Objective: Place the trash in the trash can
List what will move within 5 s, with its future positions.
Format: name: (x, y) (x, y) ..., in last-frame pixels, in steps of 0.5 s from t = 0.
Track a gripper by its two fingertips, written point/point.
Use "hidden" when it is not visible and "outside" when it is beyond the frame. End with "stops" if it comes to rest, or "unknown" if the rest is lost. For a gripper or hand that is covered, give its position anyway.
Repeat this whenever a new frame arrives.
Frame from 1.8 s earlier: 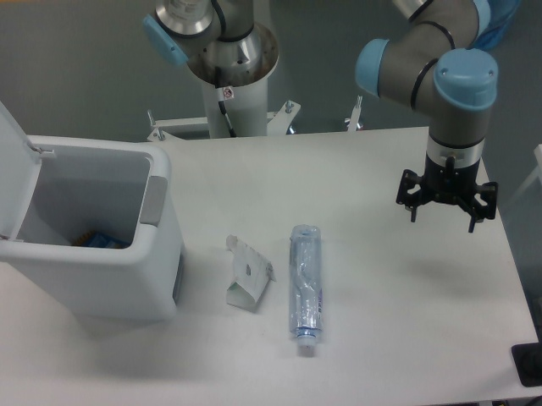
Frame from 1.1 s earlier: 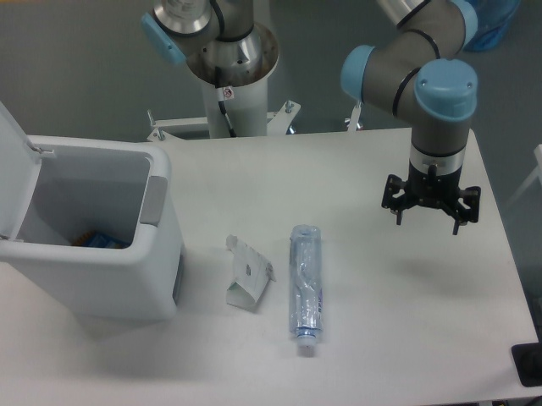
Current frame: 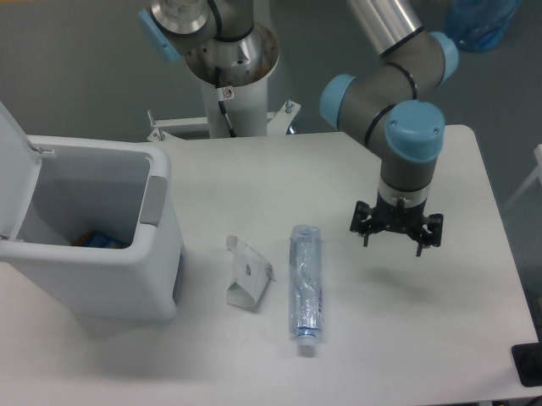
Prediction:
crumpled white wrapper: (248, 273) (248, 273) (248, 273) (248, 273) (248, 273) (239, 272) (232, 272) (227, 273) (182, 240) (141, 238) (112, 236)
gripper: (417, 253)/(368, 243) (383, 268)/(334, 260) (332, 279)/(284, 272) (281, 277)/(235, 268) (261, 280)/(227, 271) (244, 278)/(244, 278) (243, 279)/(243, 279) (259, 275)/(259, 275) (199, 207)/(199, 207) (110, 167)/(105, 165) (138, 185)/(66, 153)

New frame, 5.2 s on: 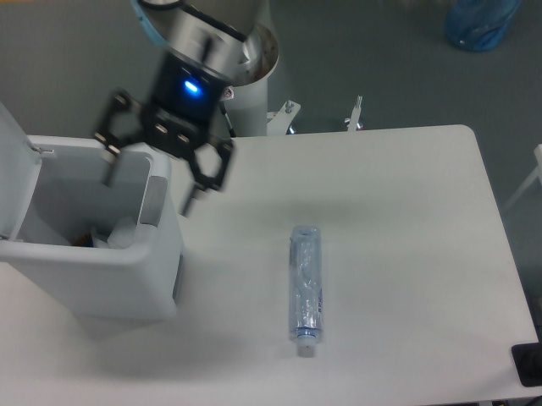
clear plastic bottle: (306, 286) (306, 286) (306, 286) (306, 286) (306, 286) (306, 286) (306, 286) (306, 286) (311, 288) hidden (286, 262)
gripper: (165, 207)/(95, 178) (291, 273)/(232, 263) (336, 309)/(283, 310) (360, 324)/(308, 325) (364, 337)/(313, 335) (338, 344)/(289, 338) (338, 343)/(295, 338) (330, 345)/(302, 342) (314, 343)/(314, 343) (323, 337)/(323, 337) (311, 325)/(311, 325)

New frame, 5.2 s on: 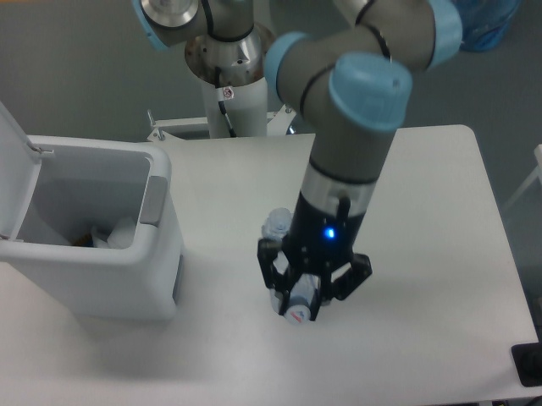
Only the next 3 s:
crumpled white wrapper: (117, 236) (117, 236) (117, 236) (117, 236) (116, 237) (111, 240) (105, 240)
clear plastic bottle: (286, 262) (239, 236) (166, 187) (105, 167) (81, 186) (121, 212) (126, 234)
gripper: (299, 313)/(299, 313) (258, 280)/(258, 280) (167, 188)/(167, 188) (67, 158)/(67, 158) (28, 190)/(28, 190) (72, 200)/(7, 146) (289, 246)/(223, 221)

